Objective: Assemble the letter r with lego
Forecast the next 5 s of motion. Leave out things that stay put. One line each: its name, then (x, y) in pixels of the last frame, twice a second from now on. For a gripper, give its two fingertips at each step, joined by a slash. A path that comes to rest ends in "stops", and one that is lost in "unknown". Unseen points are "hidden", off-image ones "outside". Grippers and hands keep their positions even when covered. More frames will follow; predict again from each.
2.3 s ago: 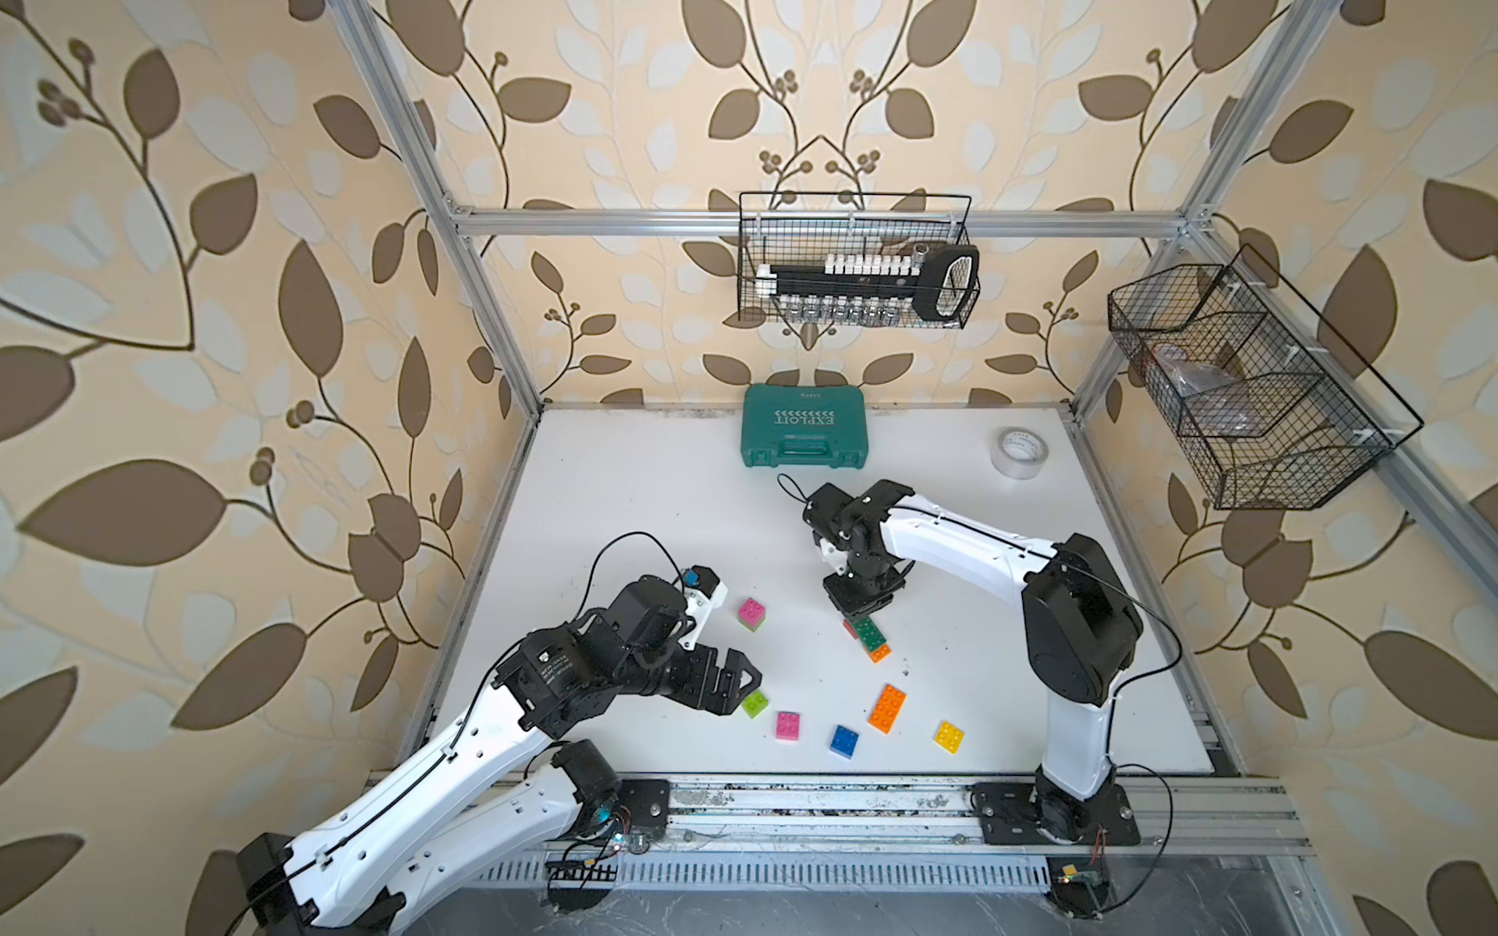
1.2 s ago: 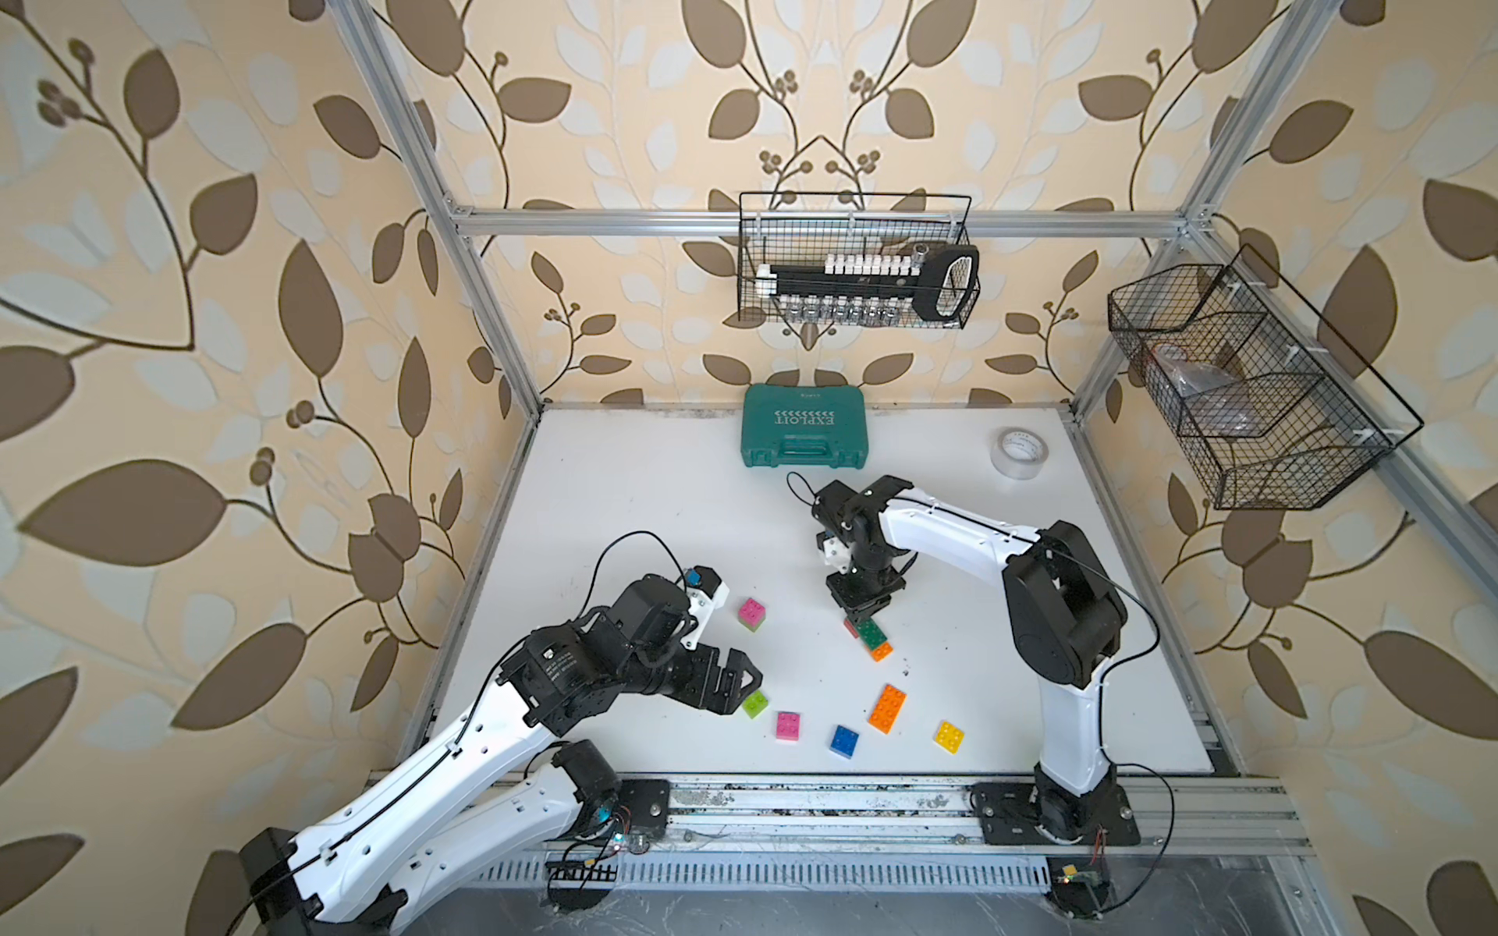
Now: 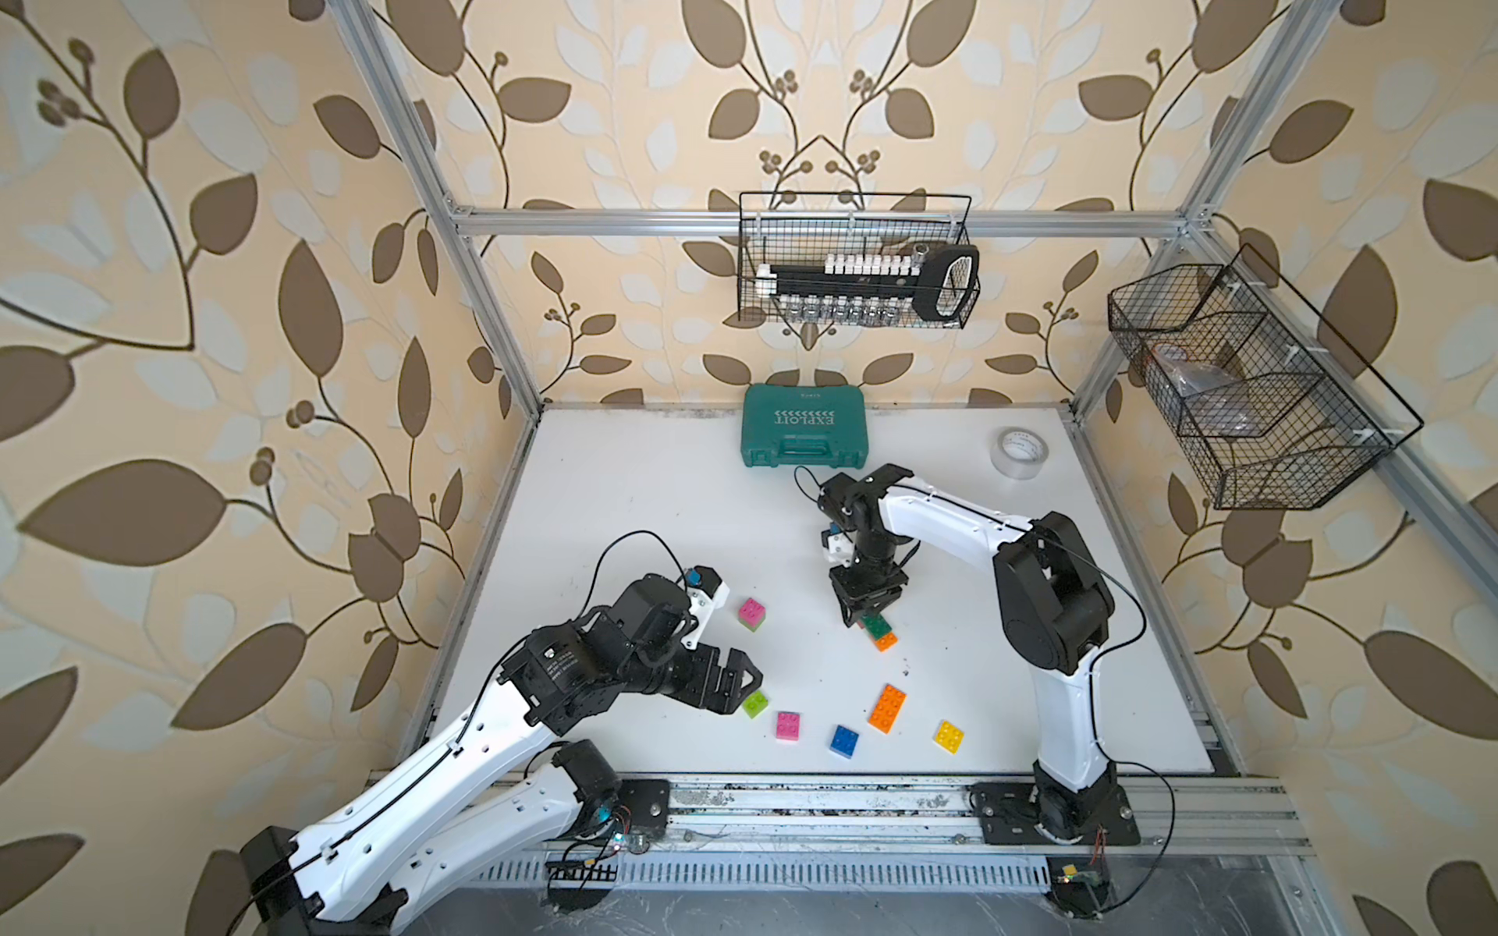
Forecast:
pink and lime lego stack: (751, 613) (751, 613) (751, 613) (751, 613) (751, 613) (751, 613) (751, 613) (762, 620) (792, 641) (814, 658) hidden
robot's left gripper: (704, 662)/(759, 680) (704, 662)/(759, 680) (704, 662)/(759, 680) (704, 662)/(759, 680) (692, 662)/(754, 671) (683, 615)/(741, 597) (699, 603)/(745, 594) (717, 612)/(753, 608) (753, 632)/(788, 629) (773, 641)/(815, 637) (691, 579)/(754, 592)
robot's right gripper: (850, 623)/(869, 616) (855, 599)/(870, 595) (853, 614)/(876, 604) (859, 614)/(878, 605) (862, 617)/(874, 611) (867, 618)/(879, 612) (878, 610)/(891, 605) (883, 613)/(896, 608) (885, 611)/(897, 605) (887, 613)/(900, 606) (857, 641)/(871, 636)

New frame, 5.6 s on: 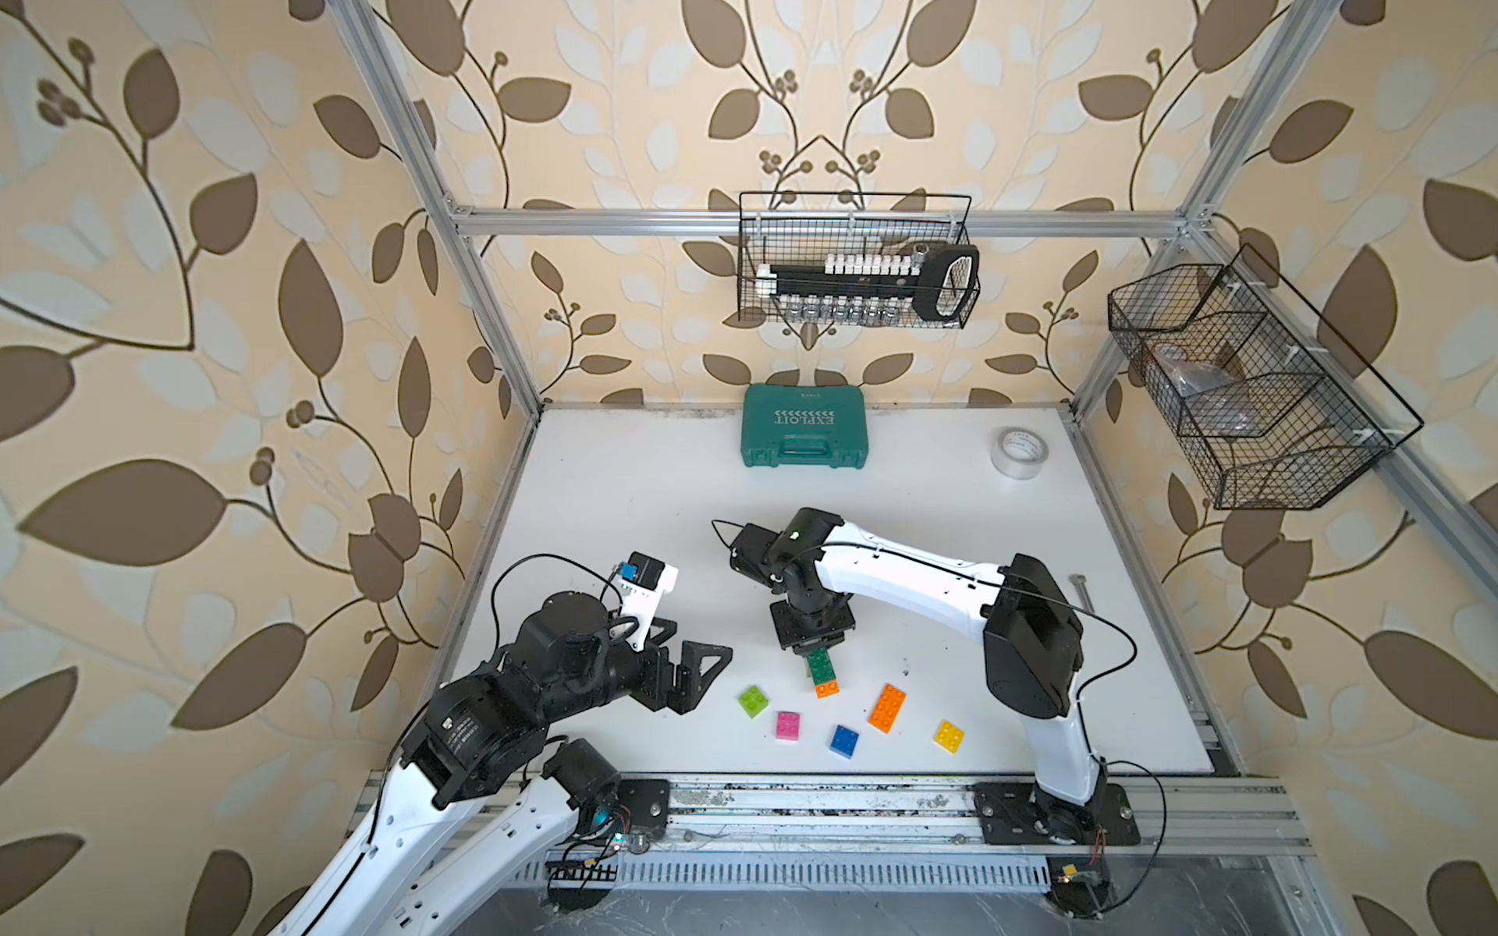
robot's right gripper: (809, 651)/(824, 647) (815, 654)/(829, 649) (813, 656)/(828, 653) (811, 652)/(826, 651) (812, 652)/(827, 651) (812, 653)/(827, 651) (812, 654)/(827, 652) (812, 654)/(827, 652) (811, 650)/(829, 646) (800, 631)/(824, 625) (831, 607)/(858, 603)

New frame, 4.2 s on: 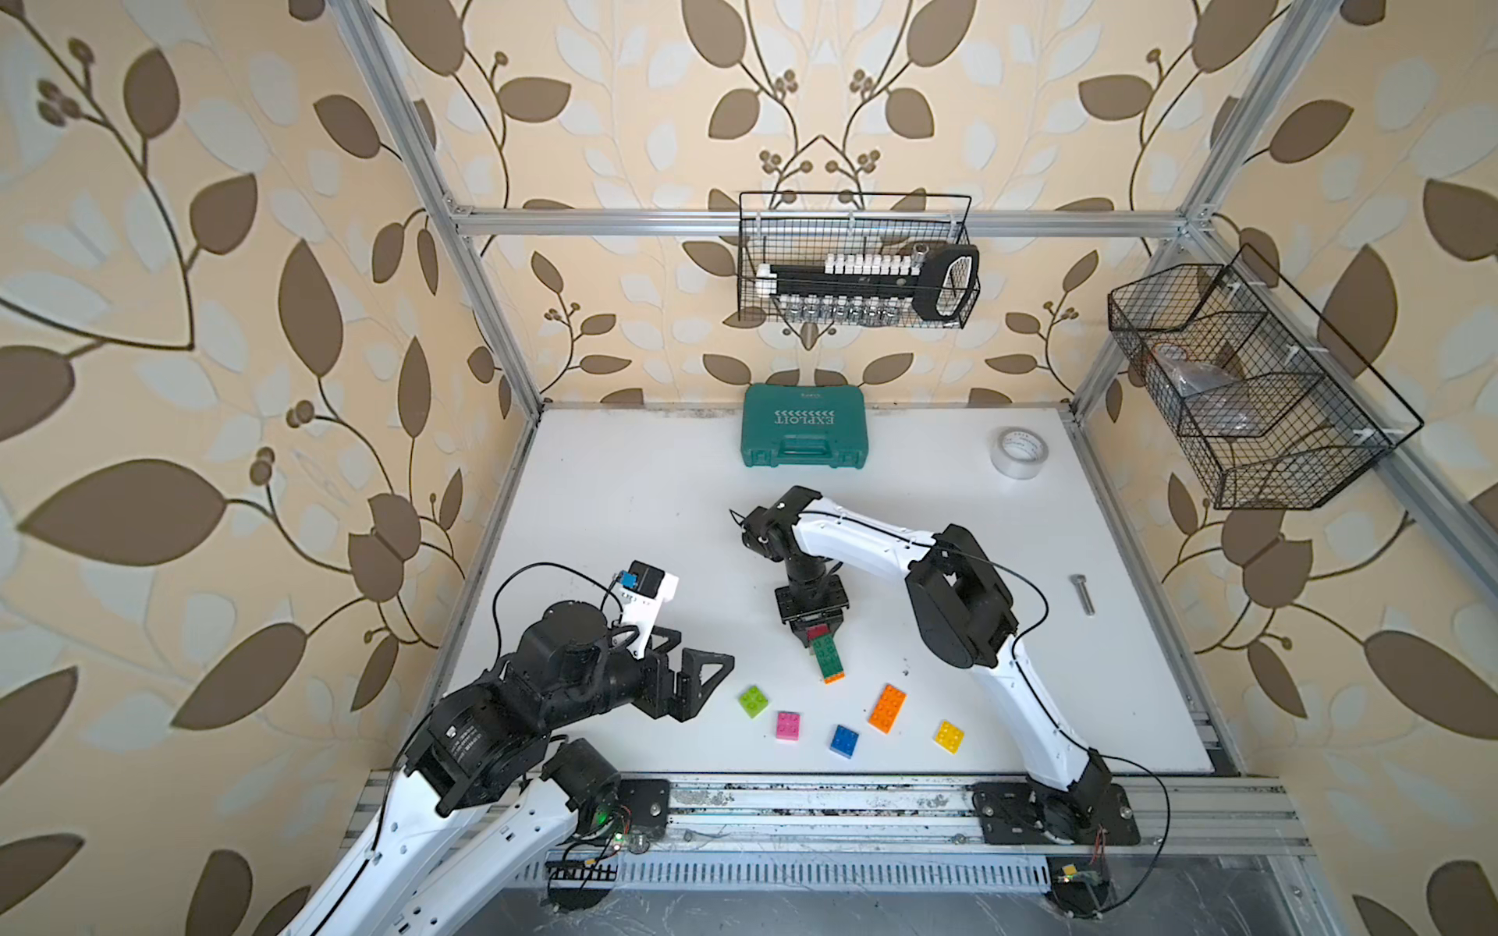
green, orange and red lego assembly: (824, 655) (837, 675) (843, 683) (843, 685) (844, 689) (845, 693) (845, 695) (876, 672) (903, 655) (912, 665) (920, 674)
pink and lime lego stack: hidden (814, 632) hidden hidden hidden hidden hidden hidden (812, 637) (798, 661) (785, 685)
robot's left gripper: (682, 638)/(733, 662) (683, 638)/(733, 662) (685, 639)/(735, 662) (684, 639)/(735, 662) (685, 638)/(737, 660) (687, 639)/(739, 659) (688, 639)/(740, 659) (710, 639)/(770, 640) (773, 602)/(810, 596) (802, 621)/(828, 619) (774, 659)/(810, 657)
robot's right gripper: (809, 644)/(829, 639) (799, 618)/(825, 611) (829, 639)/(858, 634) (823, 661)/(849, 658) (832, 668)/(849, 665) (832, 672)/(854, 669) (834, 675)/(851, 673) (834, 651)/(849, 647) (896, 629)/(912, 625) (904, 641)/(920, 637) (906, 648)/(921, 644)

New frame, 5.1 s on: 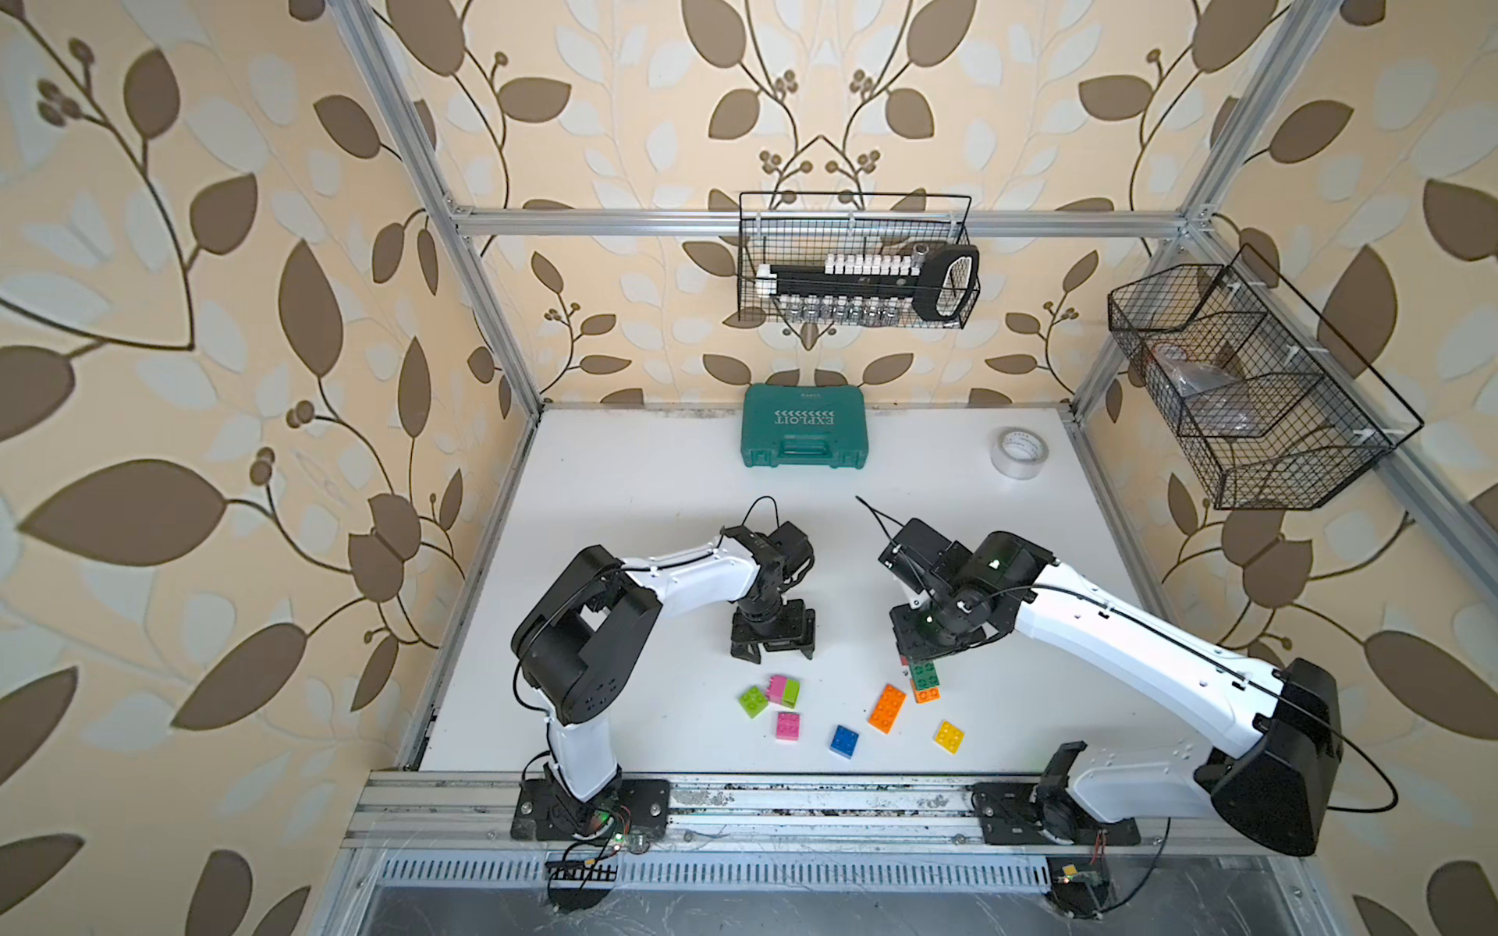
green, orange and red lego assembly: (922, 676) (925, 675) (944, 677) (951, 680) (948, 685) stops
pink and lime lego stack: (782, 690) (782, 690) (782, 690) (782, 690) (795, 685) (806, 680) stops
robot's left gripper: (763, 659)/(812, 655) (747, 651)/(804, 629) (767, 697)/(811, 662) (770, 705)/(806, 673) (783, 689)/(811, 668) (795, 673)/(819, 661) (775, 657)/(825, 651) (796, 664)/(836, 671) (795, 670)/(830, 679) stops
robot's right gripper: (905, 649)/(921, 644) (906, 648)/(921, 644) (930, 642)/(946, 638) (938, 654)/(953, 650) (932, 658)/(947, 654) stops

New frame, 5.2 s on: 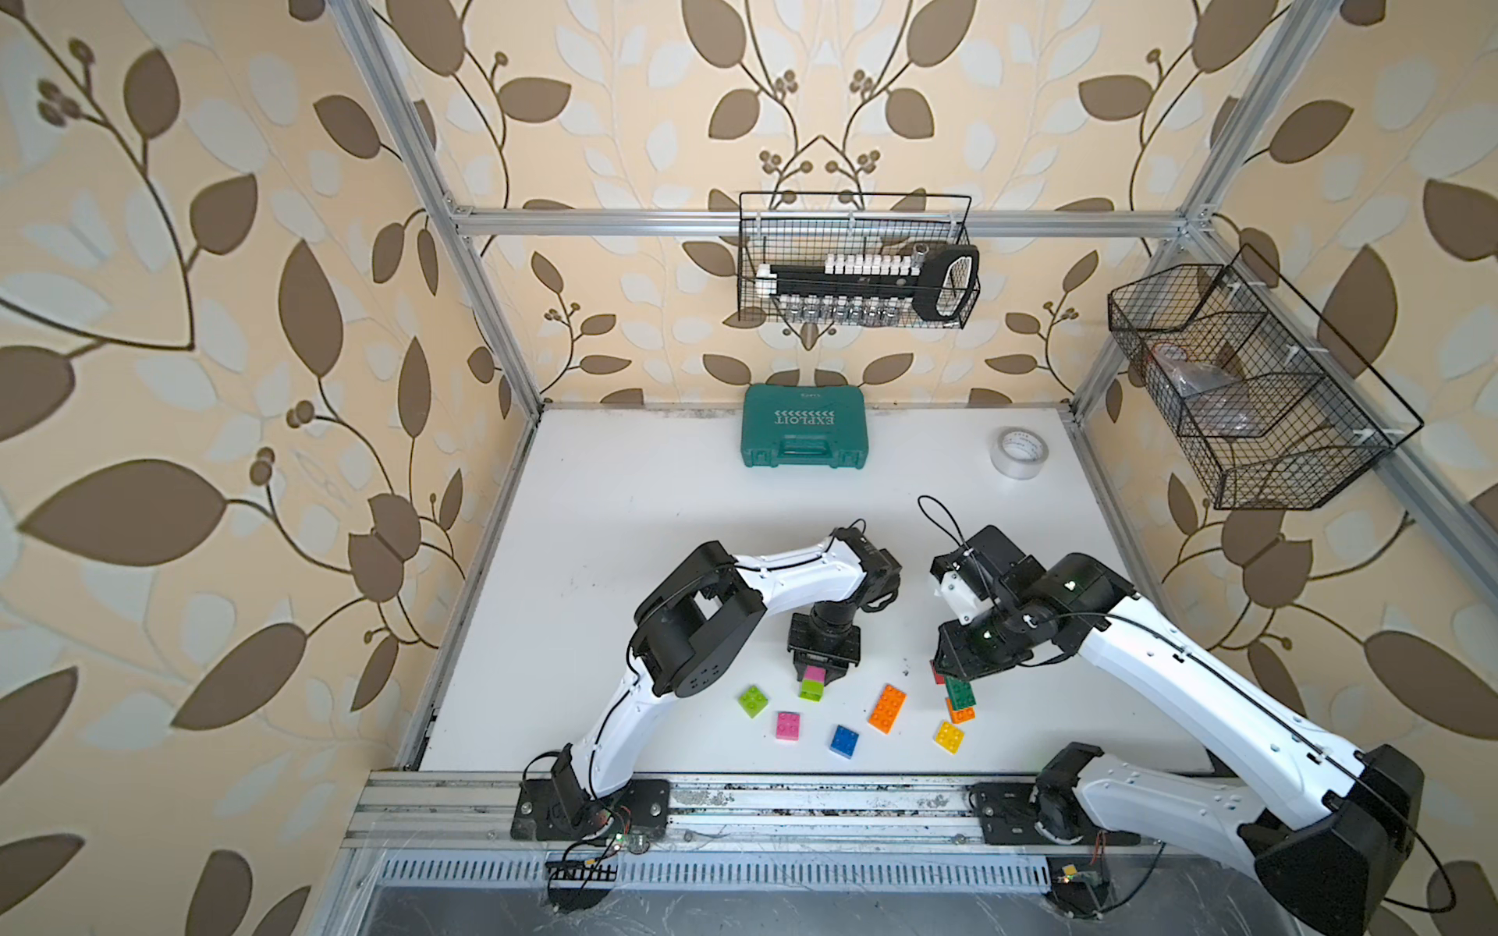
green, orange and red lego assembly: (957, 693) (962, 681) (968, 655) (971, 634) (970, 635) (970, 636) (957, 630) (913, 612) (850, 573) (824, 595) (840, 601)
pink and lime lego stack: (812, 683) (812, 641) hidden hidden hidden hidden (778, 636) stops
robot's left gripper: (802, 678)/(824, 682) (804, 657)/(825, 661) (783, 604)/(804, 603) (795, 624)/(815, 619) (761, 641)/(801, 626) (762, 647)/(819, 628) (767, 640)/(830, 625) (672, 644)/(723, 600) (690, 664)/(734, 620) (733, 657)/(754, 636) (765, 649)/(781, 636)
robot's right gripper: (940, 667)/(955, 663) (943, 666)/(958, 662) (964, 624)/(980, 621) (967, 614)/(982, 612) (964, 617)/(979, 614) (965, 618)/(980, 615) (952, 606)/(967, 602) (898, 608)/(908, 599) (834, 577)/(836, 562) (811, 600)/(811, 584) (831, 608)/(831, 591)

